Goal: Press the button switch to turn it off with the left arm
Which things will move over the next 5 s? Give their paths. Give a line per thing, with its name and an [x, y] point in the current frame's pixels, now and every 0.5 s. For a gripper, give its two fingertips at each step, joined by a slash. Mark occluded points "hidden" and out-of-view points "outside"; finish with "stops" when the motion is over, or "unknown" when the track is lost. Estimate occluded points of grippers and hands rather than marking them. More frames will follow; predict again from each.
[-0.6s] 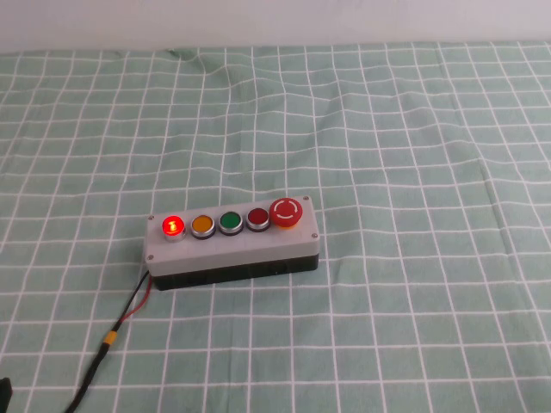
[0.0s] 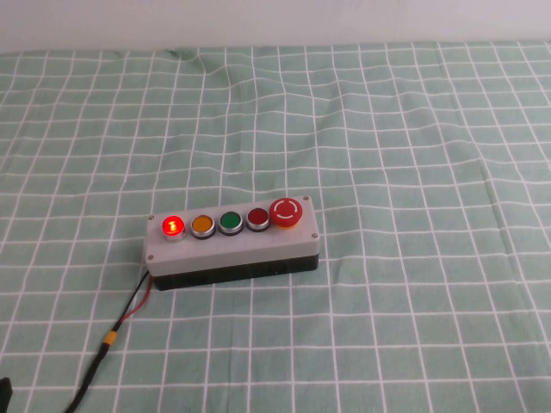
robot's left gripper: [2, 390]/[2, 390] outside outside outside outside outside [122, 203]/[122, 203] [169, 202]/[169, 202] [173, 229]/[173, 229] [164, 204]/[164, 204] [22, 97]/[22, 97]

